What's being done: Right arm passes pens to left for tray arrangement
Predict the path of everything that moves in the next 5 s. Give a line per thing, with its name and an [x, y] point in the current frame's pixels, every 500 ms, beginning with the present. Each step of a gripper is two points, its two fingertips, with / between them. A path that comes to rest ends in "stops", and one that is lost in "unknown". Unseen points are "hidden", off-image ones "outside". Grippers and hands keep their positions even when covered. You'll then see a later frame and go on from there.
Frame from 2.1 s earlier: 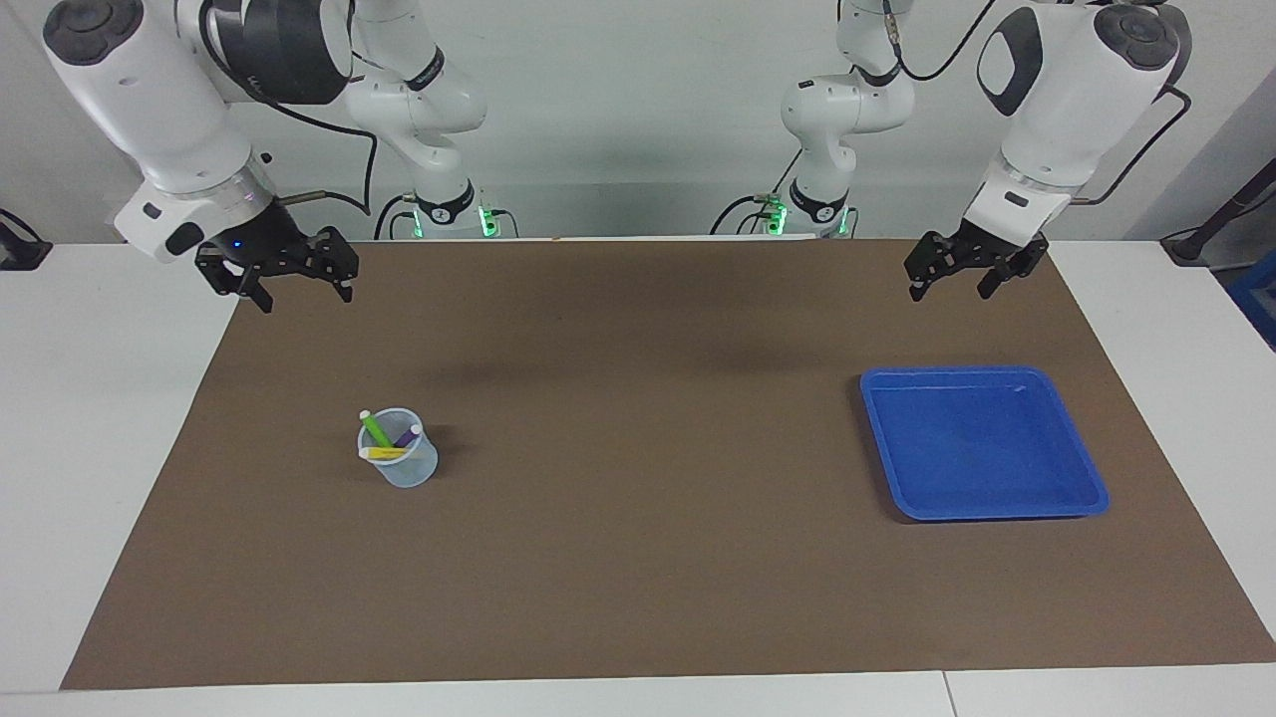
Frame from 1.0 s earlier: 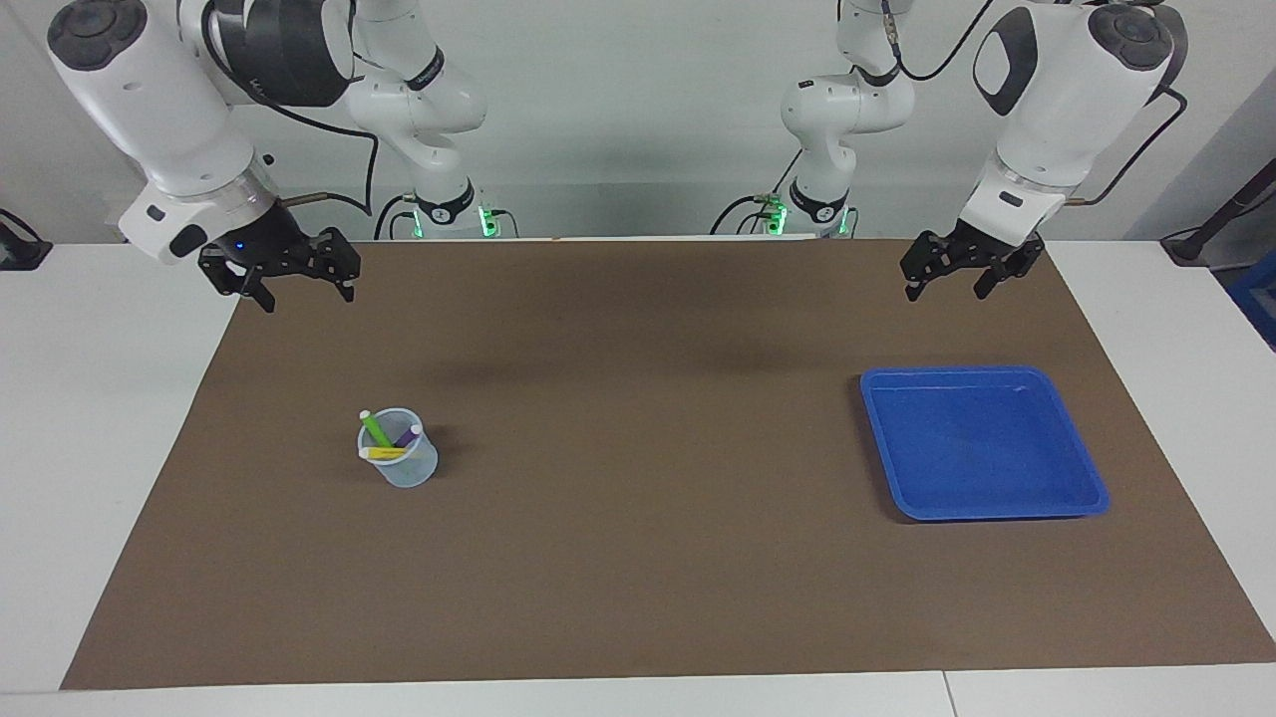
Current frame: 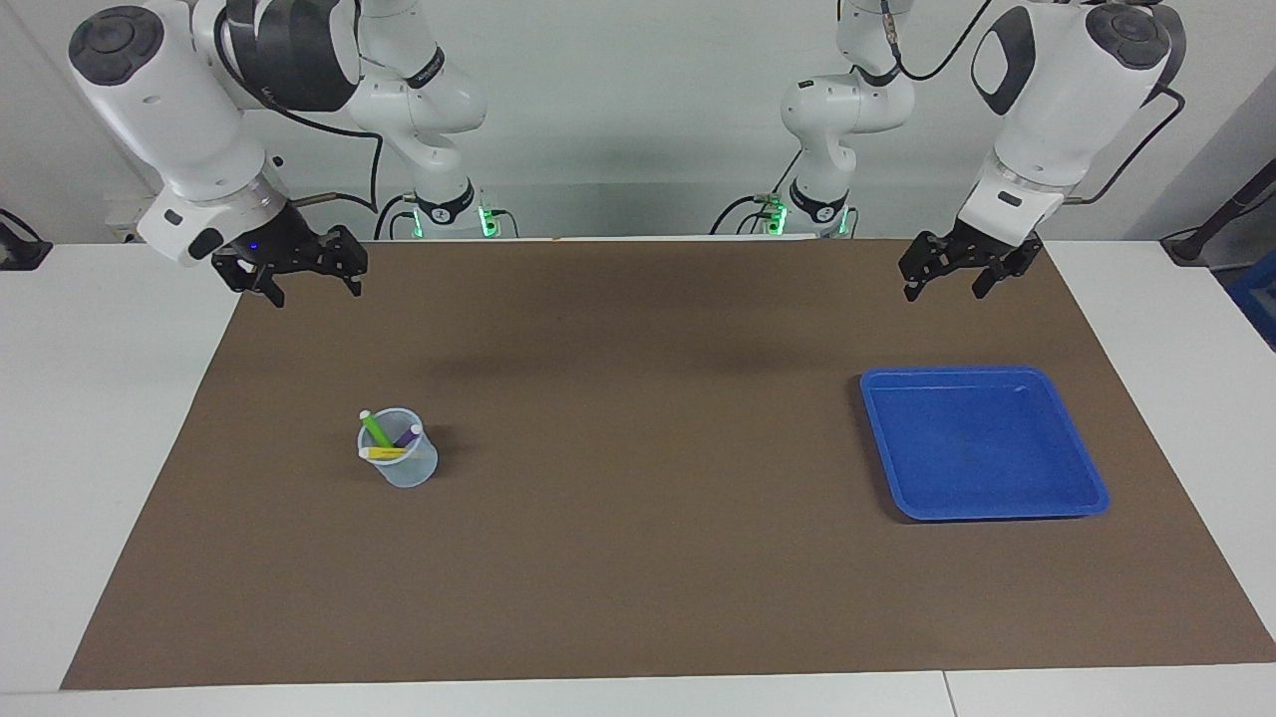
purple pen: [401, 444] [401, 444] [401, 444] [401, 444] [401, 444] [401, 444] [401, 444] [401, 444] [400, 444] [399, 433] [401, 399]
robot's left gripper: [913, 297]/[975, 291] [875, 301]/[925, 283] [843, 307]/[878, 279] [833, 316]/[847, 278] [809, 329]/[811, 290] [758, 336]/[749, 298] [716, 333]/[705, 296] [687, 333]/[676, 299] [688, 340]/[676, 305] [674, 348]/[663, 312] [662, 345]/[647, 308]
robot's right gripper: [284, 300]/[355, 289] [285, 300]/[357, 289] [302, 323]/[375, 312] [331, 384]/[400, 373] [363, 411]/[429, 400] [386, 427]/[449, 417] [396, 431]/[441, 424] [402, 434]/[437, 429] [407, 433]/[427, 431] [397, 424]/[410, 422] [370, 405]/[383, 403]

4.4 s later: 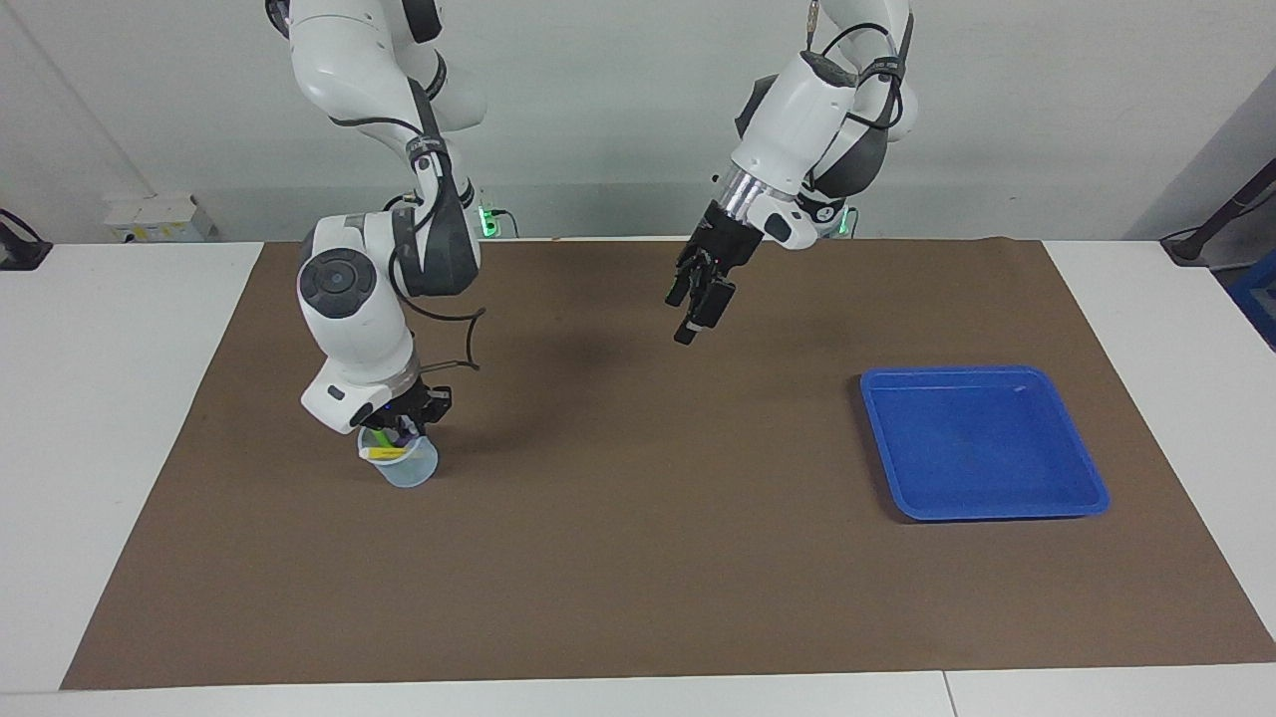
purple pen: [399, 442] [401, 408] [403, 373] [408, 340] [489, 331] [533, 325] [549, 325] [562, 325] stops
robot's left gripper: [678, 345]/[667, 309] [669, 348]/[654, 312] [660, 344]/[641, 305] [654, 343]/[633, 305] [618, 325]/[595, 288] [586, 327]/[561, 289] [569, 342]/[543, 302] [563, 348]/[538, 309] [567, 350]/[547, 312] stops
robot's right gripper: [402, 429]/[417, 427] [374, 411]/[387, 410] [358, 364]/[372, 362] [381, 317]/[394, 314] [462, 305]/[473, 304] [509, 300]/[519, 300] [528, 300]/[539, 300] stops

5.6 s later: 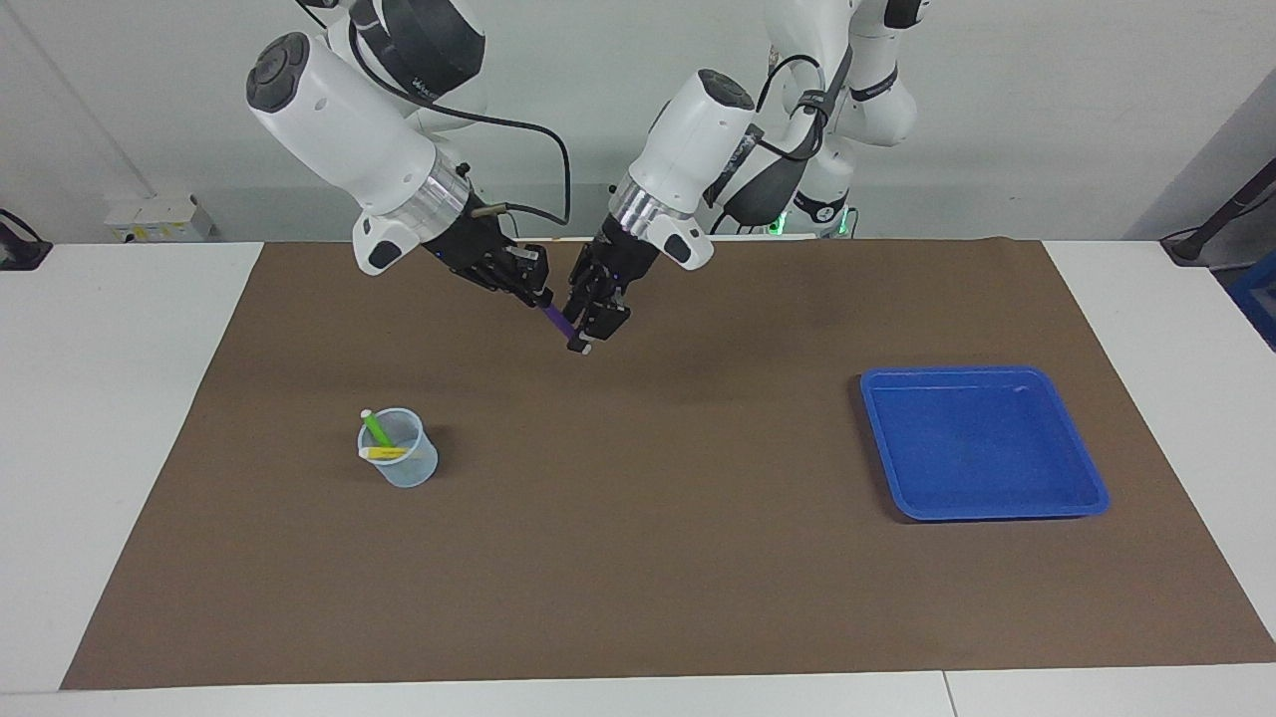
purple pen: [562, 325] [562, 325] [562, 325] [562, 323] [563, 322] [564, 326] [575, 332] [634, 343] [723, 362] [857, 374] [975, 388]
robot's left gripper: [573, 349]/[564, 323] [572, 342]/[565, 319] [568, 340]/[559, 310] [560, 334]/[554, 310] [561, 333]/[557, 319] [563, 333]/[561, 324] [580, 343]/[579, 335] [637, 356]/[640, 349] [768, 380]/[774, 373] [874, 379]/[883, 375] [968, 383]/[979, 382]
robot's right gripper: [537, 301]/[548, 301] [537, 301]/[548, 301] [537, 301]/[548, 301] [537, 301]/[548, 301] [537, 301]/[547, 301] [538, 297]/[549, 298] [513, 297]/[554, 298] [417, 329]/[466, 323] [341, 371]/[393, 358] [347, 401]/[392, 389] [348, 421]/[388, 409]

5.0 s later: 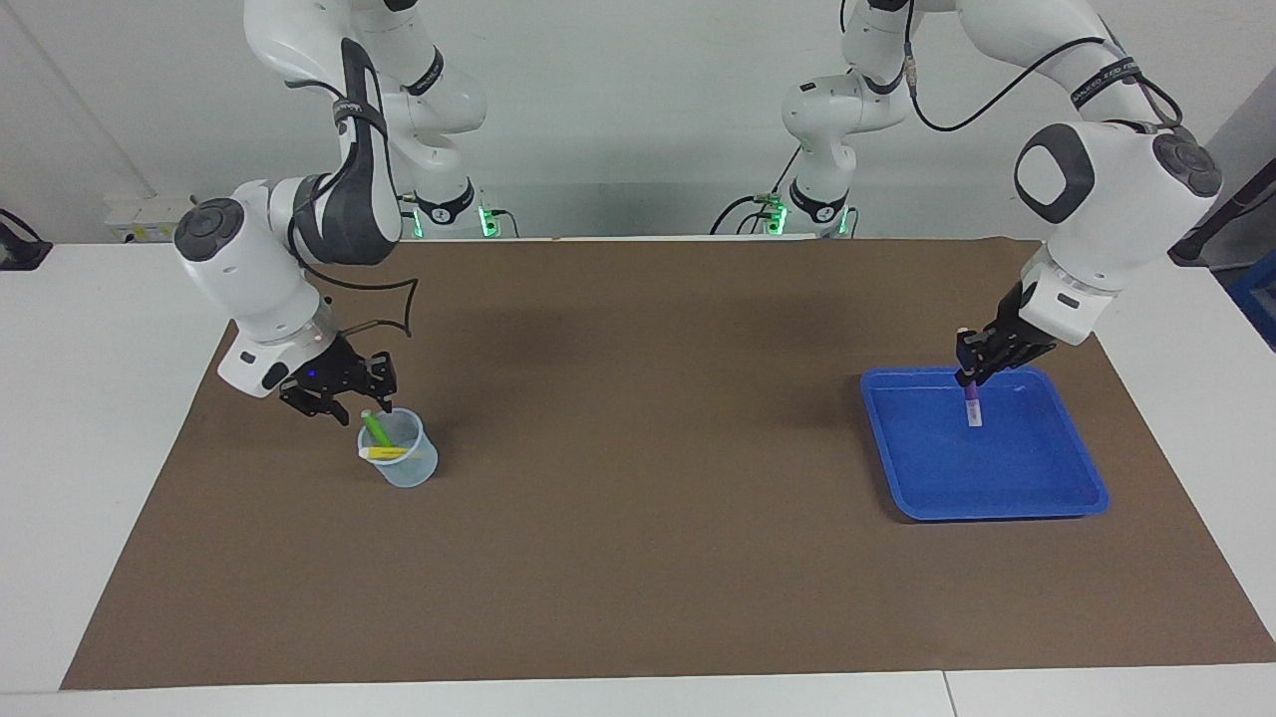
purple pen: [971, 386] [1034, 415] [1028, 424] [1022, 434] stops
green pen: [387, 442] [387, 442] [387, 443] [387, 444] [387, 444] [384, 424] [368, 344] [402, 314] [474, 300] [554, 311] [575, 312]
robot's left gripper: [963, 382]/[974, 381] [1032, 413]/[1044, 413] [1033, 443]/[1043, 443] [1022, 444]/[1033, 443] [1004, 441]/[1033, 440] [1007, 444]/[1059, 437] [995, 455]/[1033, 432] [926, 437]/[950, 400] [821, 396]/[836, 355] [716, 368]/[719, 323] [631, 351]/[623, 308]
robot's right gripper: [348, 420]/[388, 409] [351, 424]/[383, 415] [355, 424]/[383, 416] [358, 424]/[380, 418] [364, 422]/[375, 419] [356, 390]/[368, 386] [338, 314]/[351, 311] [371, 280]/[383, 277] [441, 264]/[452, 262] [532, 277]/[541, 276] [561, 272]/[570, 272]

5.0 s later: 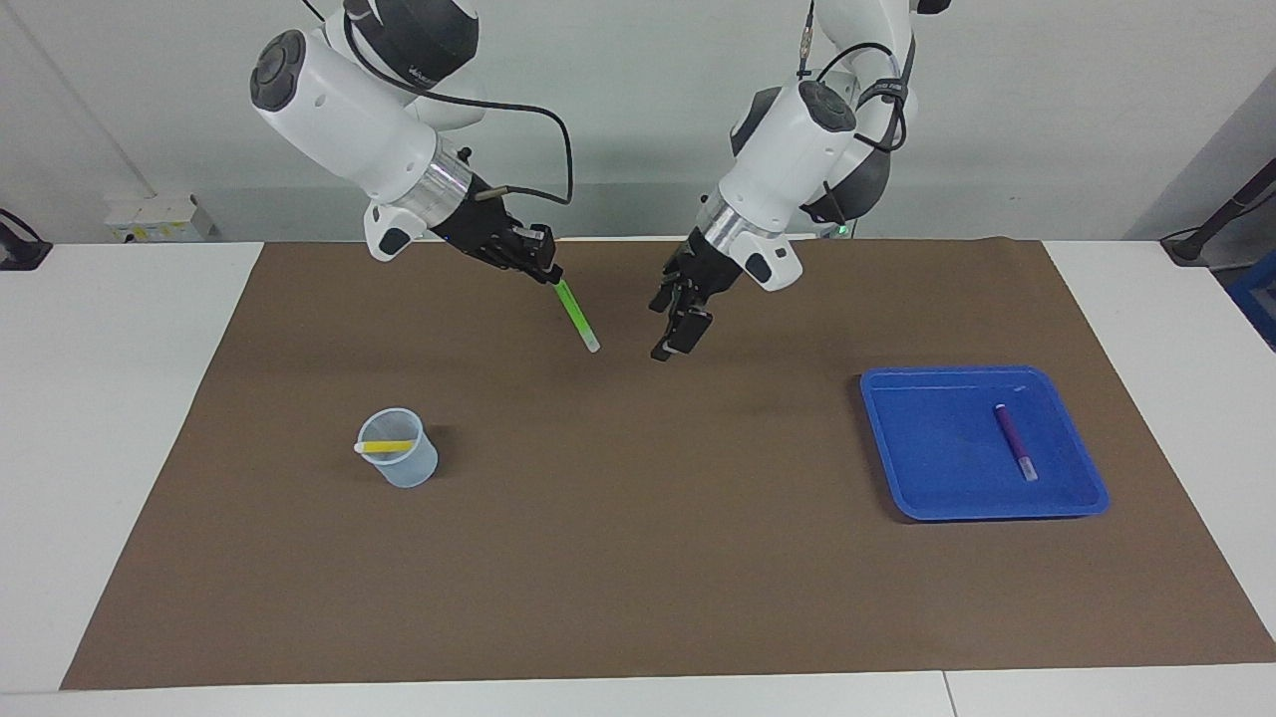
green pen: [574, 313] [594, 305] [594, 305] [594, 305] [594, 305] [596, 300] [603, 300] [647, 313] [762, 331] [873, 345] [962, 374]
robot's left gripper: [635, 352]/[628, 308] [598, 337]/[593, 299] [595, 330]/[592, 308] [598, 316]/[596, 296] [587, 309]/[586, 289] [590, 304]/[589, 296] [596, 308]/[596, 300] [651, 323]/[655, 317] [764, 337]/[771, 332] [893, 350]/[901, 348] [961, 373]/[971, 372]
robot's right gripper: [559, 272]/[569, 273] [571, 271]/[581, 271] [571, 270]/[580, 270] [570, 270]/[580, 271] [570, 270]/[580, 271] [570, 271]/[579, 272] [539, 271]/[579, 274] [411, 324]/[458, 317] [344, 398]/[394, 387] [325, 438]/[374, 424] [338, 454]/[380, 442]

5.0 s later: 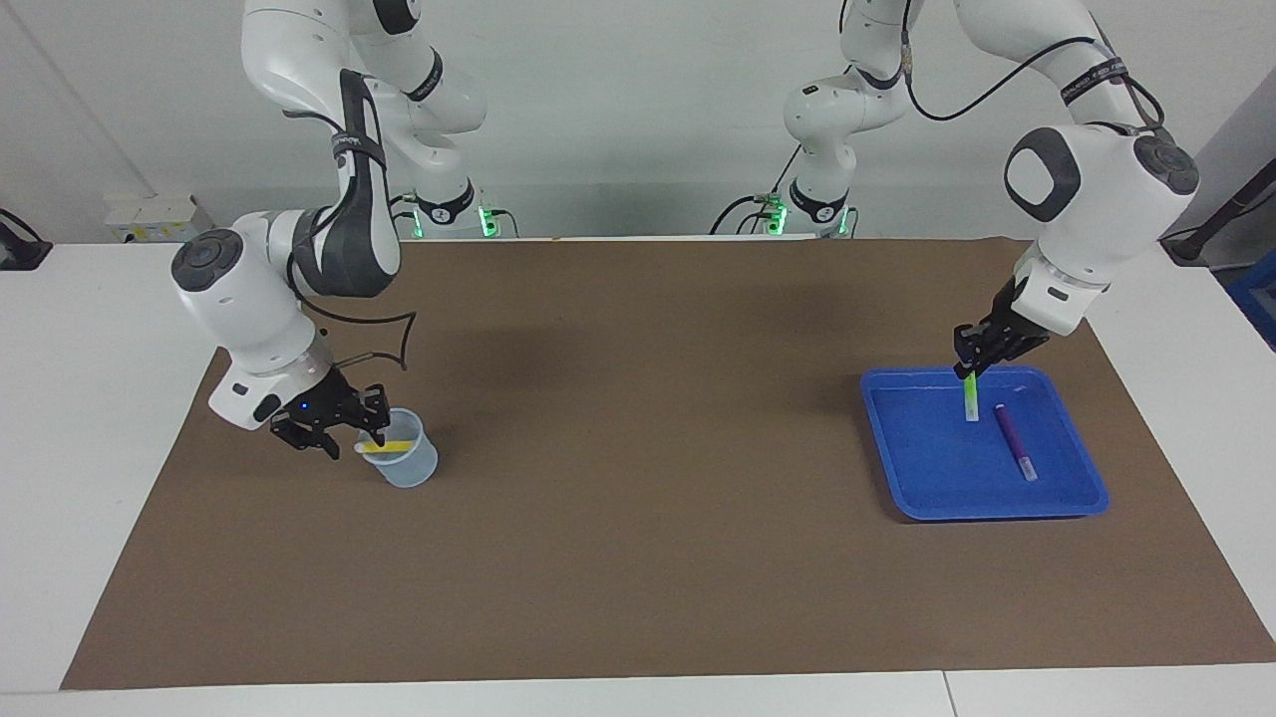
green pen: [969, 376] [996, 422] [989, 444] [983, 451] [973, 452] stops
yellow pen: [391, 446] [391, 446] [391, 446] [389, 440] [383, 424] [366, 383] [396, 330] [483, 318] [583, 310] [648, 305] [646, 305]
robot's left gripper: [962, 377]/[972, 377] [993, 429]/[1002, 429] [983, 447]/[992, 447] [979, 448]/[988, 447] [968, 446]/[993, 445] [964, 451]/[988, 447] [949, 436]/[986, 417] [884, 411]/[914, 381] [777, 387]/[789, 345] [716, 362]/[709, 314] [674, 340]/[664, 291]
robot's right gripper: [339, 454]/[381, 443] [349, 453]/[378, 444] [352, 451]/[374, 445] [356, 447]/[368, 443] [349, 423]/[362, 420] [333, 373]/[346, 369] [354, 316]/[368, 313] [442, 302]/[454, 301] [545, 296]/[555, 297] [613, 290]/[624, 291] [611, 291]/[621, 292]

